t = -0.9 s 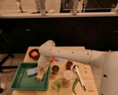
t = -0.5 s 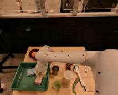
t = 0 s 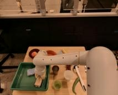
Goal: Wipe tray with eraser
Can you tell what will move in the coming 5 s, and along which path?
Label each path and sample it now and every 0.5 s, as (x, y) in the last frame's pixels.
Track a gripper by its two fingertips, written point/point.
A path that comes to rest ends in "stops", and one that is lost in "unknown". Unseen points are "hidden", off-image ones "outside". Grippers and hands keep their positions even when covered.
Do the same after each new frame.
wooden eraser: (39, 82) (38, 82) (39, 81) (38, 81) (39, 82) (39, 81) (37, 84) (39, 83) (38, 83) (36, 84) (38, 84)
robot's right gripper: (39, 78)/(39, 78) (39, 79)/(38, 79) (40, 78)/(40, 78) (38, 78)/(37, 78) (41, 79)/(40, 78) (40, 77)/(39, 77) (37, 81)/(36, 81) (40, 80)/(39, 80) (39, 80)/(38, 80) (35, 82)/(34, 81) (38, 81)/(38, 81)

